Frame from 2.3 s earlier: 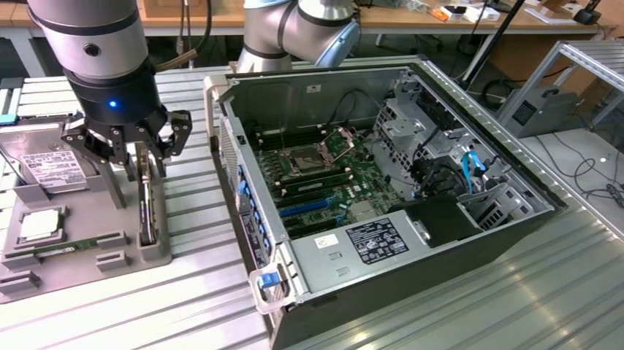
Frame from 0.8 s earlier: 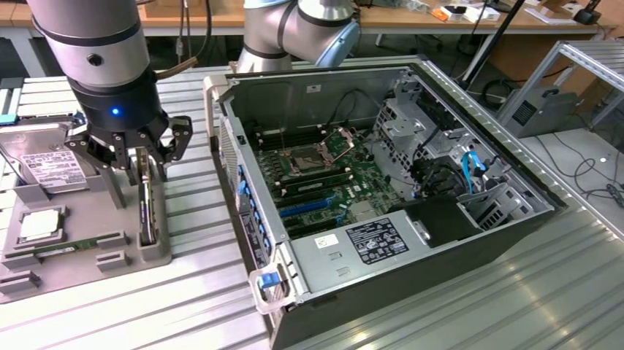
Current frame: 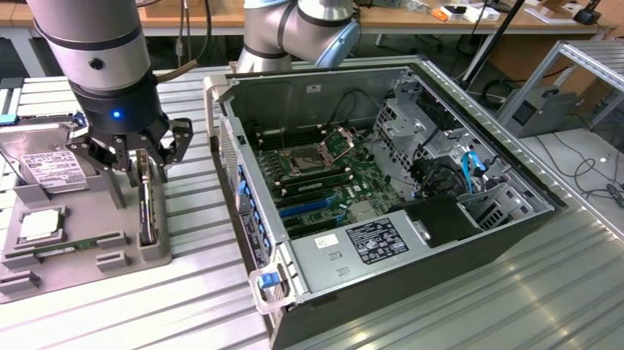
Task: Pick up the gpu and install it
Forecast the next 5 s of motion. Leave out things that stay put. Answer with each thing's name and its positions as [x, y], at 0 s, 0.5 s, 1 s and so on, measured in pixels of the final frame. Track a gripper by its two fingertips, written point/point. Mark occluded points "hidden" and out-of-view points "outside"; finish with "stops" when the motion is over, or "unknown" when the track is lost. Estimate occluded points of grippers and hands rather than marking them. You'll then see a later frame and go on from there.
gripper: [162, 177]/[136, 181] [163, 179]/[136, 183] [163, 180]/[137, 183] [163, 179]/[137, 182] [162, 180]/[137, 184] [159, 183]/[133, 186] [158, 186]/[132, 189] [157, 188]/[132, 192] [157, 193]/[132, 196] stops

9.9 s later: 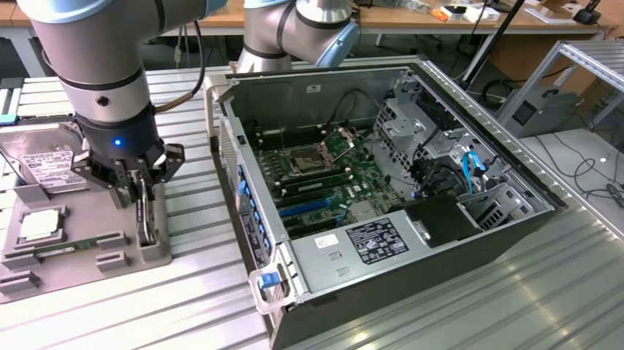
graphics card: [145, 204] [144, 203] [143, 201] [142, 200] [141, 199] [141, 197] [139, 194] [138, 192] [137, 189] [136, 186] [135, 182]
gripper: [150, 194]/[137, 196] [149, 192]/[137, 194] [149, 190]/[136, 191] [148, 187]/[135, 189] [147, 184]/[134, 186] [146, 182]/[133, 183] [145, 179]/[132, 181] [144, 175]/[131, 177] [143, 172]/[129, 174] [142, 168]/[128, 170] [141, 165]/[127, 166]

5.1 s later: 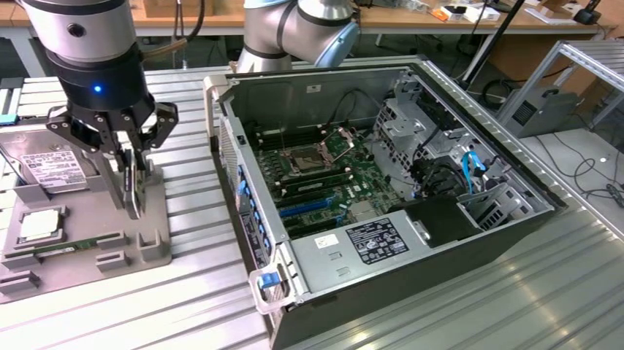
graphics card: [135, 182] [133, 178] [132, 175] [130, 172] [128, 168] [127, 165] [125, 161] [124, 157] [123, 153] [121, 149] [120, 145]
gripper: [140, 164]/[126, 165] [140, 161]/[125, 163] [138, 157]/[124, 158] [137, 154]/[123, 155] [136, 150]/[121, 151] [135, 146]/[120, 147] [133, 142]/[118, 143] [132, 139]/[117, 140] [131, 133]/[115, 134] [129, 129]/[113, 130] [128, 124]/[112, 125]

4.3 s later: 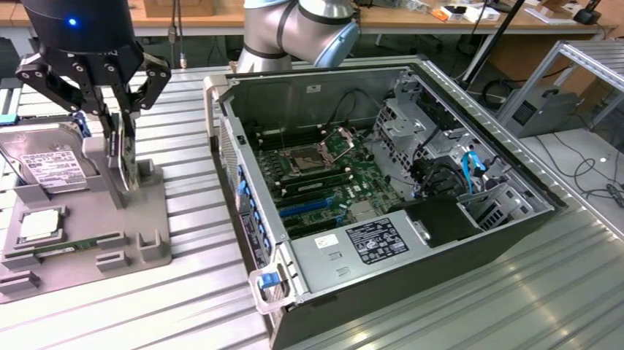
graphics card: [122, 151] [121, 147] [120, 143] [118, 139] [116, 134] [114, 129] [112, 124] [111, 120] [108, 115] [107, 110] [105, 104]
gripper: [130, 130]/[114, 131] [128, 126]/[112, 127] [127, 122]/[111, 123] [125, 117]/[109, 118] [124, 113]/[107, 114] [123, 109]/[106, 109] [121, 103]/[104, 103] [119, 98]/[102, 98] [117, 91]/[99, 91] [116, 86]/[97, 86] [114, 81]/[96, 81]

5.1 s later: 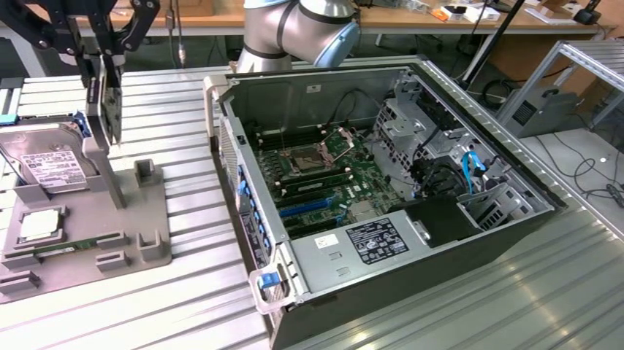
graphics card: [104, 103] [102, 98] [101, 93] [99, 88] [97, 84] [94, 75] [92, 66] [92, 64] [97, 63] [105, 62] [118, 61]
gripper: [114, 80]/[95, 81] [112, 74]/[93, 74] [110, 68]/[91, 68] [108, 63]/[89, 63] [107, 58]/[87, 58] [105, 53]/[85, 53] [102, 44]/[82, 44] [101, 39]/[80, 38] [103, 39]/[82, 38] [113, 38]/[92, 38] [128, 38]/[108, 38]

